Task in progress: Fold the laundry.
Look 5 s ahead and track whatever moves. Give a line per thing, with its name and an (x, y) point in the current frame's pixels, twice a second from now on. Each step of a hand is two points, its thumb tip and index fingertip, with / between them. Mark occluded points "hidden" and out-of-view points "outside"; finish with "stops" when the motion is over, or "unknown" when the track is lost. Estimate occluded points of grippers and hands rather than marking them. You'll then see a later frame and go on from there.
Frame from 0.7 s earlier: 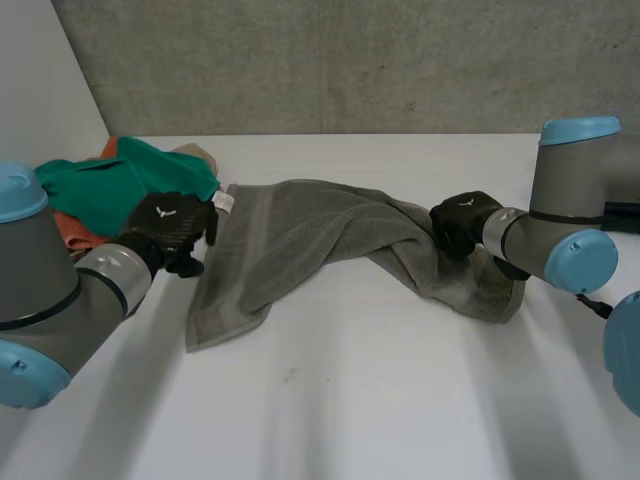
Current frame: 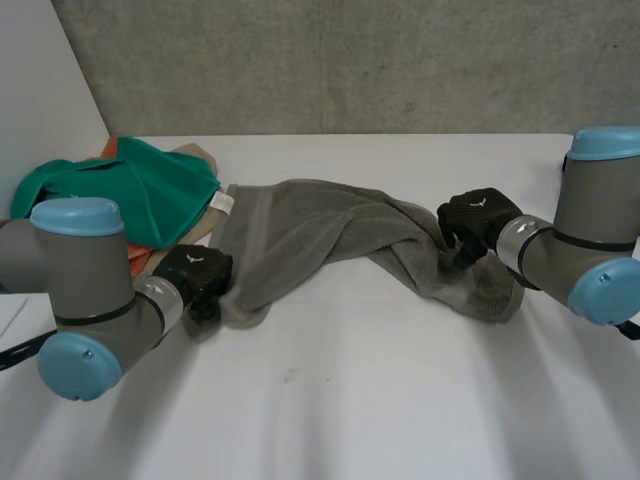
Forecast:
gray towel: (347, 249) (328, 224) (309, 200) (337, 259) (339, 259) (346, 258) (355, 261) (365, 265) (367, 236) (370, 208) (380, 260)
left black-gloved robot hand: (212, 315)/(224, 293) (196, 201)/(208, 182) (180, 88)/(191, 70) (213, 147)/(221, 122) (225, 123)/(231, 96) (224, 129)/(231, 106) (222, 151)/(231, 133) (220, 172)/(231, 159) (207, 183)/(216, 169) (194, 195)/(201, 180) (175, 293)/(190, 274)
right black-gloved robot hand: (458, 264)/(450, 247) (493, 235)/(485, 217) (528, 207)/(519, 187) (471, 212)/(462, 192) (479, 249)/(461, 184) (501, 240)/(481, 181) (520, 217)/(501, 182) (540, 195)/(521, 182) (527, 225)/(518, 205) (514, 256)/(515, 228) (593, 304)/(579, 291)

